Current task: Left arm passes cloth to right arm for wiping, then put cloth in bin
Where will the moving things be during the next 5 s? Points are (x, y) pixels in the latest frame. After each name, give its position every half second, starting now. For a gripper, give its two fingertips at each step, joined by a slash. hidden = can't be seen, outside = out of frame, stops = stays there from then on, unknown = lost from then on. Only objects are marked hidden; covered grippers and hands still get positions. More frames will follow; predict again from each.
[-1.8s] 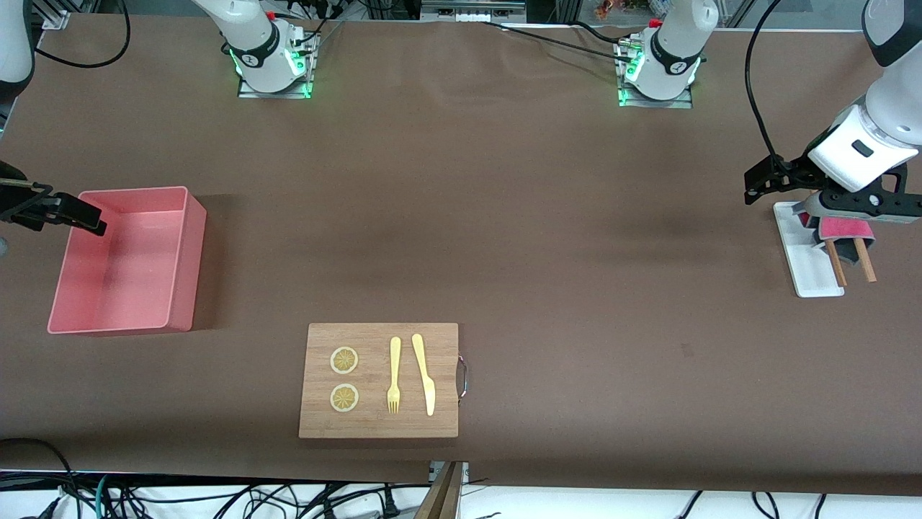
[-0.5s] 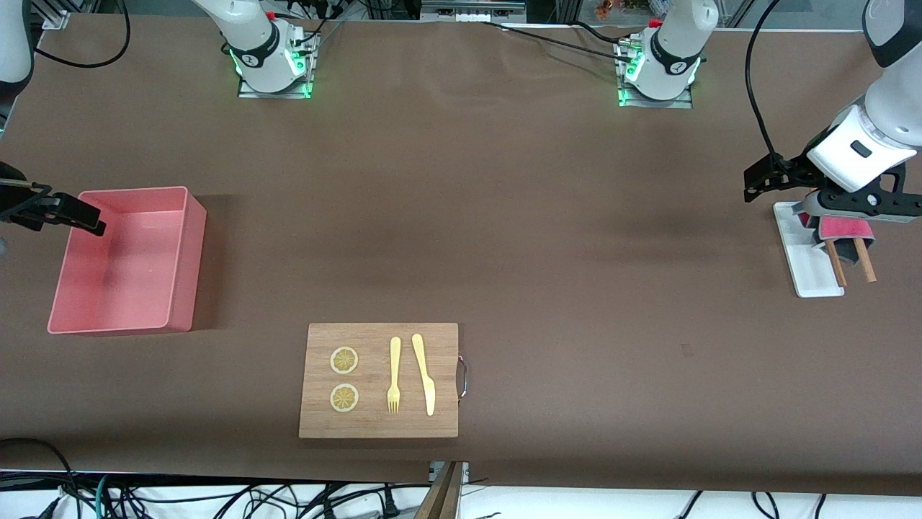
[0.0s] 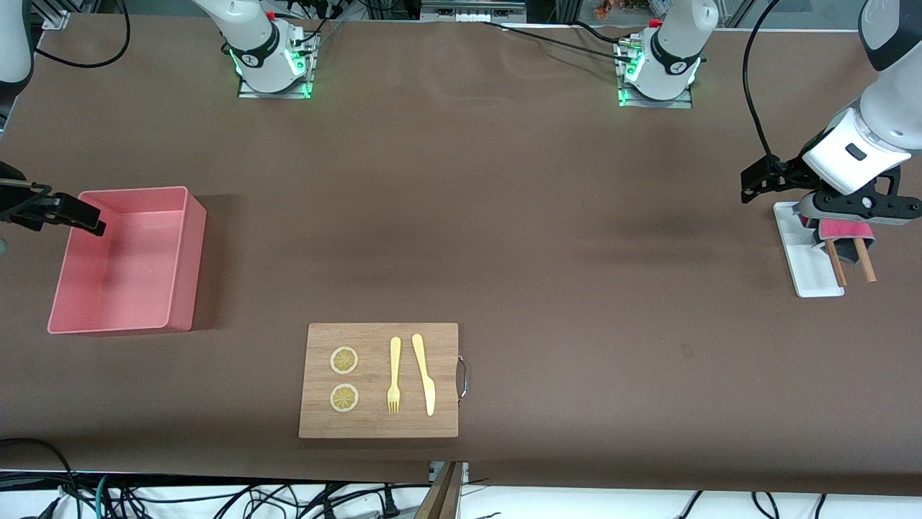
pink and grey cloth: (843, 235) (843, 235) hidden (843, 235) hidden hidden hidden hidden hidden (674, 247) (560, 239)
robot's left gripper: (747, 197)/(805, 202) (743, 200)/(799, 204) (786, 220)/(848, 221) (841, 235)/(903, 237) (819, 233)/(872, 224) (819, 235)/(860, 227) (838, 231)/(842, 230) (842, 232)/(843, 232) (819, 220)/(821, 220) (722, 215)/(723, 215) (581, 218)/(582, 218)
robot's right gripper: (44, 226)/(101, 231) (43, 226)/(100, 231) (43, 226)/(100, 231) (42, 226)/(99, 231) (42, 226)/(99, 231) (45, 227)/(101, 231) (55, 227)/(110, 231) (105, 232)/(154, 235) (156, 232)/(197, 241) (200, 237)/(233, 250) (264, 236)/(292, 261)

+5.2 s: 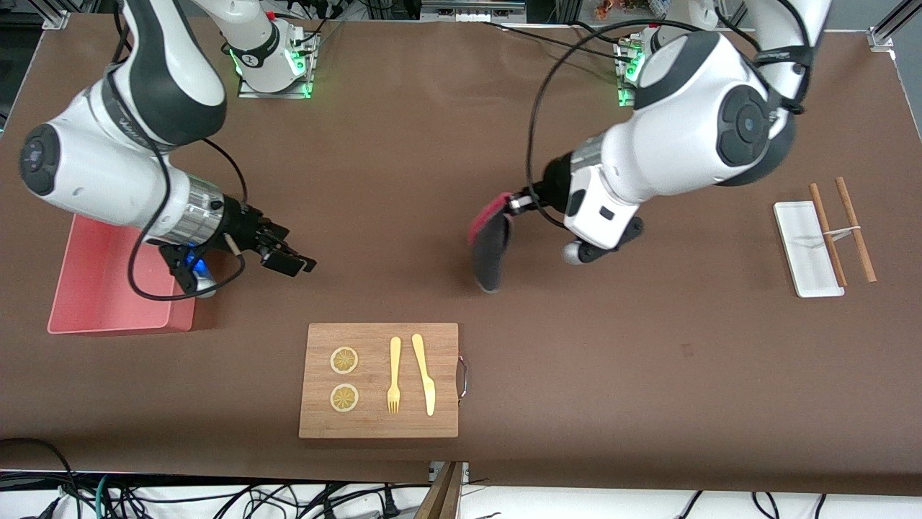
pink and grey cloth: (490, 241) (395, 217) (381, 214) (368, 212) (365, 211) (367, 210) (371, 221) (382, 247) (410, 236) (435, 241) (411, 246)
robot's left gripper: (502, 205)/(503, 204) (381, 179)/(382, 179) (343, 167)/(344, 167) (344, 169)/(344, 169) (343, 169)/(344, 169) (343, 168)/(344, 168) (341, 168)/(347, 166) (424, 186)/(457, 171) (556, 228)/(601, 211) (688, 241)/(744, 239) (737, 239)/(800, 240)
robot's right gripper: (287, 237)/(312, 266) (322, 241)/(343, 275) (349, 229)/(368, 265) (354, 227)/(372, 263) (357, 226)/(372, 258) (371, 236)/(374, 244) (374, 239)/(375, 240) (375, 234)/(375, 235) (400, 222)/(401, 222) (442, 232)/(442, 233) (423, 243)/(424, 243)

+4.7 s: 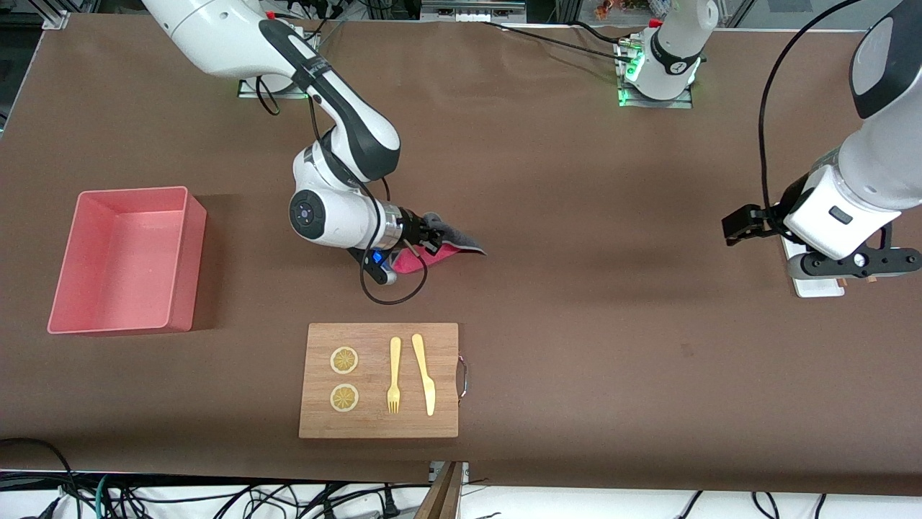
pink and grey cloth: (439, 244) (387, 249) (334, 254) (302, 257) (318, 256) (363, 252) (401, 252) (409, 253) (367, 260) (308, 268) (222, 246)
robot's left gripper: (730, 239)/(791, 236) (743, 239)/(807, 240) (767, 233)/(828, 235) (753, 190)/(813, 193) (746, 190)/(804, 194) stops
robot's right gripper: (440, 234)/(441, 234) (384, 252)/(384, 252) (308, 262)/(309, 262) (261, 266)/(261, 266) (320, 270)/(321, 270) (392, 266)/(392, 267) (436, 261)/(436, 262) (419, 268)/(419, 269) (342, 275)/(343, 275) (273, 275)/(273, 276) (223, 254)/(224, 254)

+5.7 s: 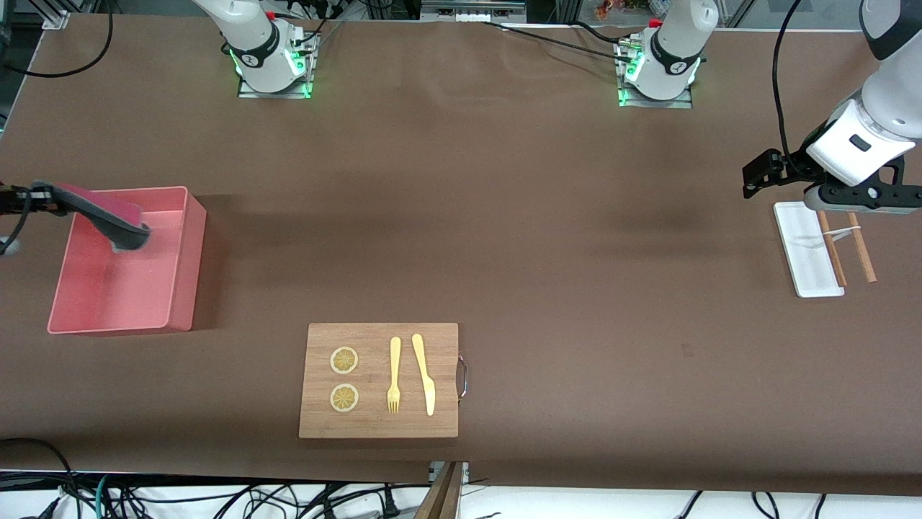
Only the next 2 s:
pink and grey cloth: (104, 216) (121, 227) (138, 239) (146, 243) (148, 244)
robot's right gripper: (62, 207)/(64, 206) (85, 226)/(86, 226) (116, 248)/(121, 247) (77, 258)/(114, 252) (69, 228)/(119, 230)

